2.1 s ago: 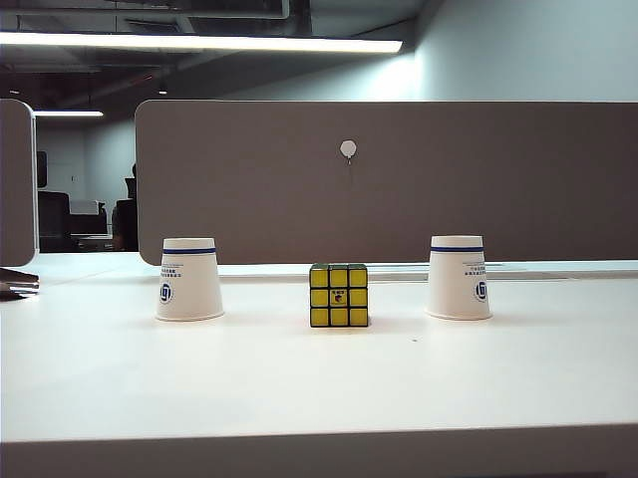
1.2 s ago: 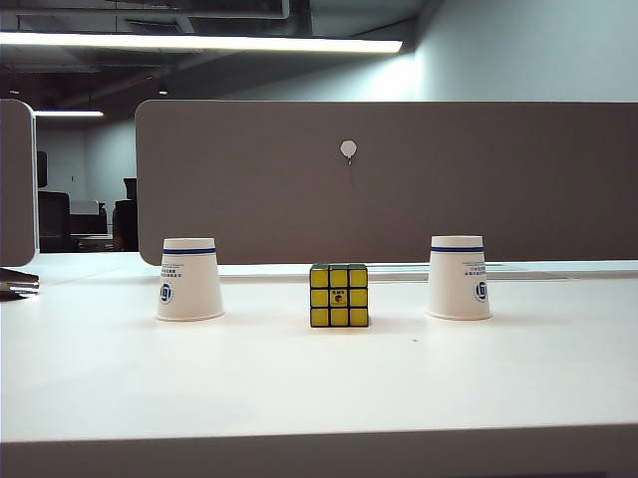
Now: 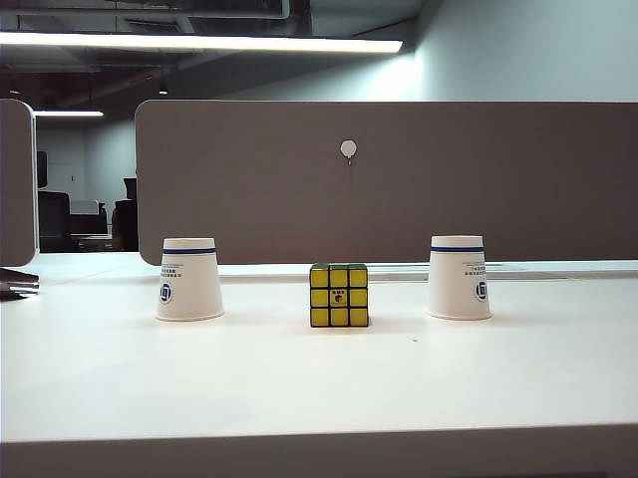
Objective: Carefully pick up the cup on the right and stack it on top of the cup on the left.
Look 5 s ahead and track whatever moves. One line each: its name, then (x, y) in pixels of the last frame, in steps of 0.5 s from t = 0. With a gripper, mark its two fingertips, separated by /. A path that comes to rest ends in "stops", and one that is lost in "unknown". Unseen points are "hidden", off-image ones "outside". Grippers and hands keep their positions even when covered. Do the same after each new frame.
robot's right gripper: outside outside outside outside outside outside outside outside outside (523, 142)/(561, 148) (487, 141)/(535, 144)

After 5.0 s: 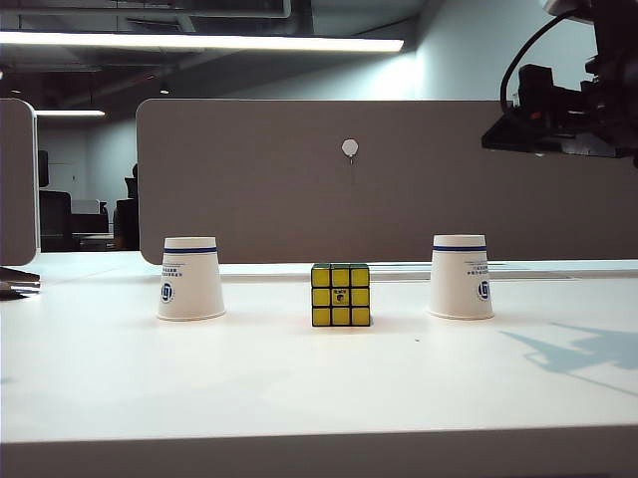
robot's left gripper: outside outside (5, 41)/(5, 41) (20, 23)/(20, 23) stops
robot's right gripper: (487, 141)/(536, 144) (482, 159)/(531, 159) (464, 170)/(517, 169) (460, 195)/(515, 193) (442, 203)/(499, 201) (434, 224)/(489, 222) (437, 219)/(484, 216) (438, 224)/(484, 221) (440, 229)/(484, 226) (437, 251)/(485, 246) (432, 223)/(481, 217)

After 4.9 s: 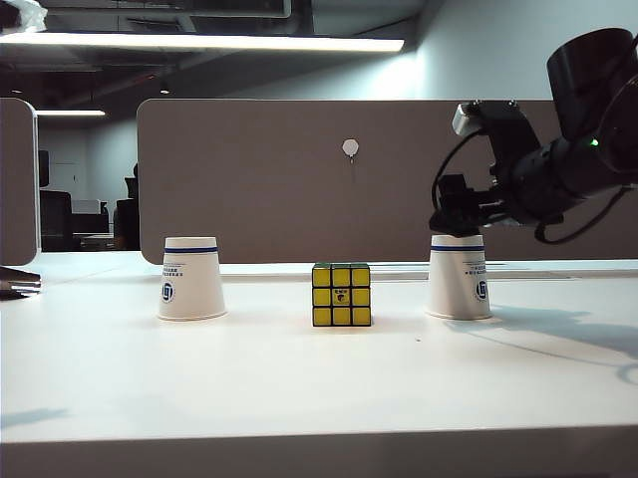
white paper cup with blue stripe: (459, 278) (459, 278) (460, 278) (463, 278) (463, 278) (464, 278) (464, 278) (463, 277) (461, 272) (453, 264) (405, 216)
robot's left gripper: (19, 22)/(19, 22) (19, 22)/(19, 22) (19, 22)/(19, 22) (19, 22)/(19, 22) (19, 22)/(19, 22) (19, 22)/(19, 22) (19, 22)/(19, 22) (19, 22)/(19, 22) (19, 24)/(19, 24) (16, 28)/(16, 28) (12, 40)/(12, 40)
robot's right gripper: (433, 223)/(483, 218) (432, 243)/(482, 237) (433, 259)/(482, 253) (434, 255)/(478, 249) (436, 255)/(477, 250) (437, 254)/(476, 250) (438, 254)/(475, 250) (438, 254)/(475, 250) (437, 249)/(473, 245) (431, 241)/(464, 237) (398, 199)/(430, 197)

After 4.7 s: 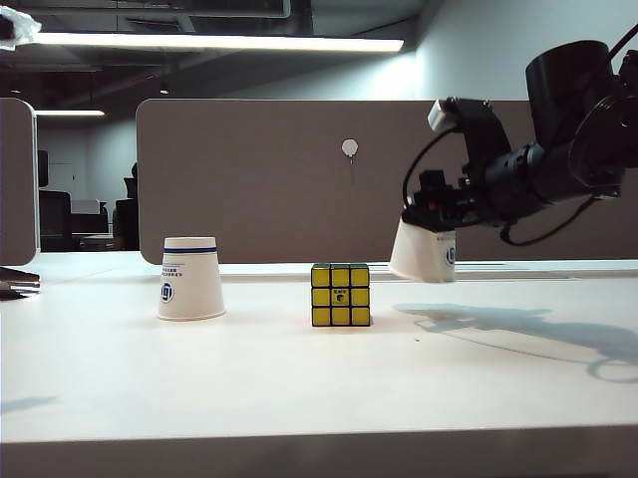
white paper cup with blue stripe: (427, 241) (384, 193) (330, 154) (214, 163) (194, 178) (201, 198) (202, 210) (202, 221) (204, 235) (208, 251) (212, 264)
white paper cup with blue stripe: (190, 280) (190, 280) (190, 280) (190, 280) (190, 280) (192, 280) (194, 280) (197, 280) (203, 280) (208, 283) (212, 284)
robot's left gripper: (13, 34)/(13, 34) (4, 58)/(4, 58) outside outside stops
robot's right gripper: (409, 218)/(441, 216) (372, 160)/(404, 162) (313, 116)/(345, 121) (198, 131)/(236, 135) (174, 143)/(212, 146) (182, 175)/(219, 176) (183, 176)/(219, 177) (182, 190)/(218, 190) (184, 215)/(220, 214) (185, 223)/(221, 222) (177, 250)/(235, 247)

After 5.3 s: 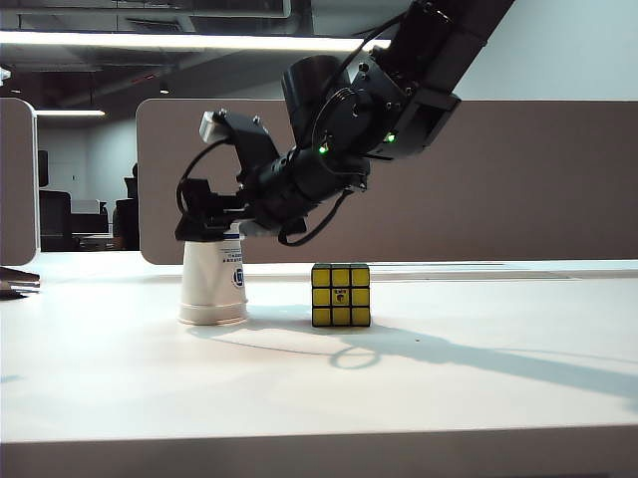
robot's right gripper: (177, 236)/(236, 233) (244, 161)/(297, 164) (345, 174)/(396, 174) (404, 160)/(449, 156) (440, 141)/(492, 136) (494, 91)/(555, 88) (573, 28)/outside outside outside outside outside

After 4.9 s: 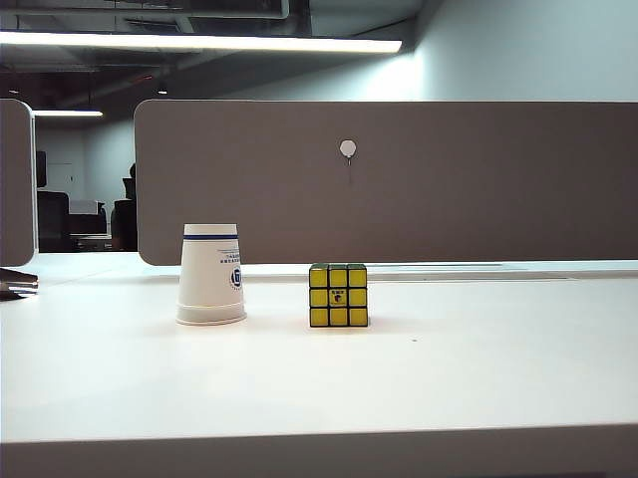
robot's right gripper: outside/(585, 33) outside outside outside outside outside outside outside outside outside outside

